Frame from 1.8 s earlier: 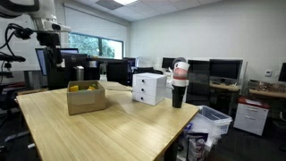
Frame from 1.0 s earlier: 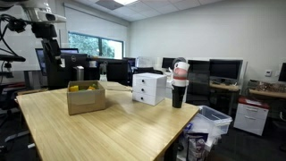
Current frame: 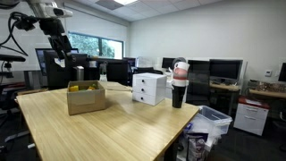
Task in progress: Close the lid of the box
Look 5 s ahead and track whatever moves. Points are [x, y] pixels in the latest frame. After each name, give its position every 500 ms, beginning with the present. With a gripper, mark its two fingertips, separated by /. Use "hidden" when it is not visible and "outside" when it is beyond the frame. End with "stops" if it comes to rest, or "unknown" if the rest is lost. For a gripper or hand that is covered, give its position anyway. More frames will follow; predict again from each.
gripper: [70, 61]/[63, 60] [84, 65]/[76, 64] [92, 69]/[84, 68] [99, 70]/[91, 69] [105, 74]/[96, 73] [109, 76]/[100, 75] [115, 75]/[107, 74] [121, 77]/[113, 77] [126, 81]/[118, 80] [129, 84]/[121, 83] [129, 85]/[121, 85]

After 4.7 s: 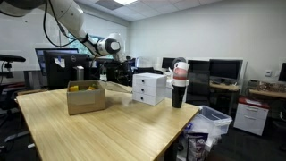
cardboard box with hinged lid: [89, 95] [89, 95] [89, 95] [88, 95] [86, 95] [84, 95] [83, 94] [81, 94] [80, 95] [79, 96] [79, 97]
gripper: [129, 85]/[121, 84] [129, 86]/[121, 85] [127, 87]/[119, 87] [123, 84]/[115, 84] [116, 81]/[110, 81] [109, 77]/[106, 77] [102, 70]/[99, 70] [94, 66]/[89, 65] [85, 67]/[82, 66] [82, 70]/[80, 69] [80, 72]/[79, 70]

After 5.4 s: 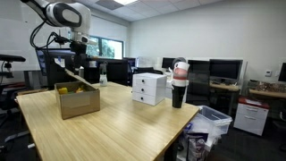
gripper: [76, 75]/[76, 72] [75, 79]/[75, 76] [72, 81]/[73, 79] [67, 85]/[67, 85] [65, 87]/[65, 87] [65, 88]/[64, 88] [67, 89]/[66, 89] [68, 89]/[68, 89] [70, 89]/[66, 88] [68, 86]/[62, 83] [67, 83]/[60, 79]

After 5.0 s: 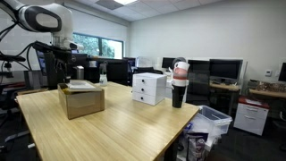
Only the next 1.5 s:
gripper: [67, 83]/[60, 79] [70, 71]/[62, 69] [73, 64]/[67, 65] [70, 58]/[68, 58]

